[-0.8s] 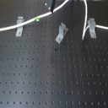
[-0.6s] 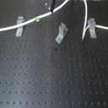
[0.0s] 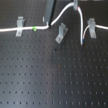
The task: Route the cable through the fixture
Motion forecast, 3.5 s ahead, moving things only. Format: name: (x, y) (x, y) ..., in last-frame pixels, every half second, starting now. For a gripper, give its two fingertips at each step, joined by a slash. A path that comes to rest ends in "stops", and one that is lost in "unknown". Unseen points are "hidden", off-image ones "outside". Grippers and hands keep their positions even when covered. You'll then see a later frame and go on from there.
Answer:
white cable: (58, 21) (58, 25) (57, 24) (56, 24) (55, 24) (55, 25) (54, 26) (54, 27)
robot gripper: (76, 10)/(76, 8) (72, 18)/(73, 15) (69, 16)/(70, 14) (66, 14)/(66, 12) (62, 14)/(63, 12) (59, 19)/(60, 17) (57, 24)/(57, 21) (54, 27)/(55, 25)

